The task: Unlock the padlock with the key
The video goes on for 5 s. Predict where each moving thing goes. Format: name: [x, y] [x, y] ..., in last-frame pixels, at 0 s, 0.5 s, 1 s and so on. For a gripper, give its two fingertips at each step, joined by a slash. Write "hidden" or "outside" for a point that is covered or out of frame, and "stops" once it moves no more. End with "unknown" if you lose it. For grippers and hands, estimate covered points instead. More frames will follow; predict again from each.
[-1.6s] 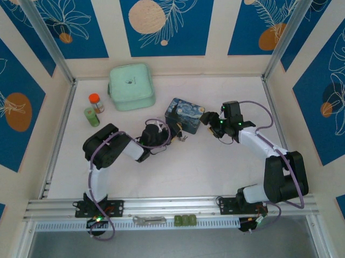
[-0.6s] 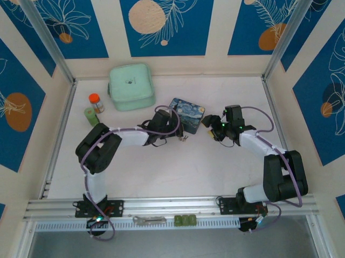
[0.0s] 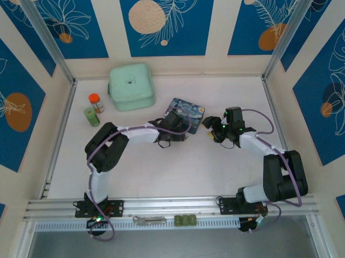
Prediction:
blue Starry Night tin box: [185, 115] [186, 114] [187, 113] [186, 114] [185, 115] [184, 115] [184, 116] [186, 115] [189, 114] [191, 114] [192, 114]
small black padlock: hidden hidden hidden hidden hidden hidden [172, 132] [179, 131] [185, 131] [189, 131] hidden
small silver keys on a ring: [184, 138] [186, 137] [188, 136] [179, 138] [175, 138] [173, 138] [171, 138] [176, 137] [180, 136] [183, 135] [183, 135]
robot's left gripper: [173, 135]/[182, 136] [174, 133]/[184, 134] [181, 131]/[183, 131] [176, 131]/[178, 132] [172, 130]/[174, 131] [166, 130]/[179, 136] [154, 120]/[168, 118] [163, 104]/[175, 100] [169, 122]/[180, 117] [165, 120]/[176, 114] [156, 125]/[167, 117]
robot's right gripper: [203, 124]/[209, 133] [204, 123]/[210, 132] [204, 123]/[209, 132] [203, 122]/[209, 131] [203, 123]/[207, 132] [203, 123]/[207, 132] [196, 127]/[202, 135] [180, 126]/[188, 132] [191, 120]/[199, 126] [185, 126]/[195, 130] [185, 129]/[194, 132]

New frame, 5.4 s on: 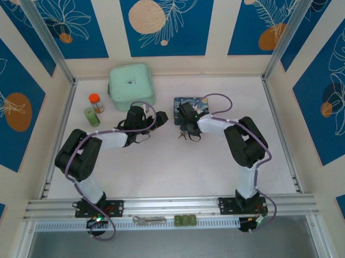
blue Starry Night tin box: [191, 111] [192, 111] [193, 111] [193, 112] [193, 112] [193, 112] [192, 111] [192, 111] [192, 109] [193, 108] [194, 104]
small silver keys on a ring: [183, 135] [186, 135] [185, 134] [183, 131] [183, 131] [183, 131] [183, 131] [183, 128] [183, 128] hidden hidden
robot's left gripper: [155, 124]/[166, 117] [155, 123]/[166, 116] [155, 121]/[166, 114] [155, 121]/[166, 114] [156, 121]/[167, 114] [168, 128]/[177, 123] [175, 128]/[185, 124] [177, 126]/[186, 122] [176, 123]/[186, 120] [181, 120]/[193, 120] [183, 116]/[196, 119]
robot's right gripper: [187, 127]/[192, 129] [190, 128]/[196, 131] [193, 129]/[198, 131] [187, 126]/[193, 129] [192, 128]/[198, 130] [195, 121]/[199, 123] [193, 122]/[196, 123] [190, 123]/[193, 124] [194, 122]/[199, 124] [201, 111]/[207, 114] [203, 104]/[210, 108]

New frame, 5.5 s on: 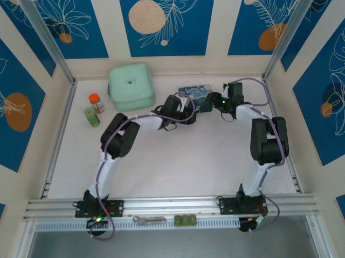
blue Starry Night tin box: [196, 100] [197, 99] [191, 99] [190, 99] [190, 99] [189, 99] [188, 97] [186, 97] [182, 98] [179, 100] [176, 102]
small black padlock: [195, 112] [196, 111] hidden hidden hidden [186, 112] [184, 110] [180, 108] [176, 108] [174, 111] [172, 114]
small silver keys on a ring: hidden hidden hidden hidden hidden [185, 119] [186, 116] hidden hidden hidden [175, 120]
robot's left gripper: [185, 116]/[194, 118] [186, 114]/[195, 115] [186, 114]/[195, 115] [188, 116]/[192, 117] [187, 117]/[188, 117] [185, 114]/[186, 114] [184, 111]/[185, 110] [181, 109]/[182, 108] [176, 107]/[177, 106] [172, 108]/[173, 107] [171, 114]/[171, 114]
robot's right gripper: [208, 99]/[216, 104] [210, 93]/[218, 98] [202, 97]/[208, 100] [201, 97]/[207, 101] [201, 97]/[206, 101] [200, 98]/[205, 102] [200, 98]/[205, 101] [198, 98]/[202, 102] [195, 99]/[200, 102] [193, 100]/[198, 103] [191, 103]/[195, 106]

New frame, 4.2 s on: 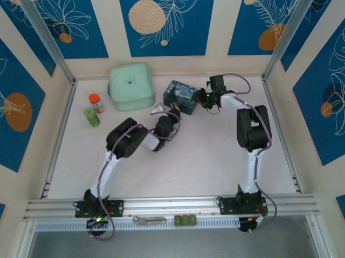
blue Starry Night tin box: [181, 98] [178, 100] [176, 103] [178, 102] [180, 103] [180, 102] [181, 102] [181, 101] [181, 101] [183, 101] [185, 104]
small black padlock: [175, 109] [173, 112] [172, 115] [177, 117] [178, 118] hidden hidden hidden hidden hidden hidden
robot's left gripper: [174, 108]/[175, 108] [173, 111]/[174, 111] [170, 114]/[171, 114] [169, 120]/[173, 117] [164, 120]/[171, 114] [160, 120]/[169, 112] [151, 118]/[159, 109] [153, 117]/[158, 108] [153, 117]/[158, 108] [153, 117]/[158, 108] [155, 111]/[163, 103]
robot's right gripper: [194, 99]/[199, 102] [193, 100]/[197, 103] [191, 103]/[195, 106] [193, 101]/[197, 104] [194, 100]/[200, 103] [184, 113]/[194, 112] [175, 124]/[184, 121] [176, 119]/[184, 116] [177, 119]/[182, 116] [180, 117]/[181, 116] [188, 124]/[189, 124]

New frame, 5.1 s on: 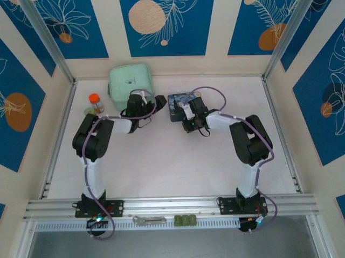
blue Starry Night tin box: [186, 106] [185, 105] [184, 104] [184, 103] [184, 103] [183, 102] [181, 101] [180, 101] stops
robot's left gripper: [157, 107]/[166, 100] [166, 110]/[176, 105] [167, 108]/[175, 104] [167, 106]/[174, 103] [168, 107]/[175, 104] [166, 103]/[172, 100] [166, 104]/[171, 101] [164, 104]/[169, 102] [164, 103]/[168, 101] stops
robot's right gripper: [186, 126]/[188, 126] [184, 121]/[185, 120] [184, 120]/[185, 119] [180, 118]/[181, 116] [182, 118]/[182, 116] [177, 116]/[178, 115] [176, 118]/[177, 117] [178, 119]/[178, 118] [180, 116]/[181, 115] [180, 119]/[180, 118] [177, 117]/[177, 116]

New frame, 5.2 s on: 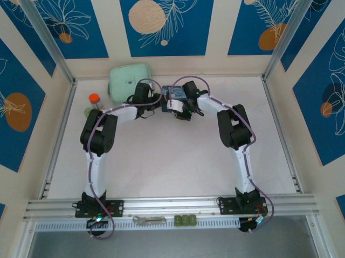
blue Starry Night tin box: [178, 99] [174, 105] [168, 108] [166, 108] [163, 108] [161, 108] [161, 108] [162, 108] [163, 108] [164, 108] [165, 110]
robot's left gripper: [163, 102]/[166, 101] [158, 108]/[166, 104] [153, 116]/[162, 110] [166, 123]/[171, 120] [164, 124]/[168, 121] [159, 124]/[162, 121] [156, 126]/[159, 122] [159, 119]/[162, 115] [165, 117]/[165, 117] [165, 119]/[166, 118] [166, 121]/[166, 121]
robot's right gripper: [177, 118]/[177, 116] [173, 123]/[173, 122] [171, 126]/[171, 125] [168, 125]/[169, 124] [168, 125]/[168, 124] [166, 125]/[166, 124] [166, 125]/[167, 124] [166, 125]/[167, 124] [168, 125]/[168, 124] [177, 116]/[183, 113] [173, 103]/[182, 103]

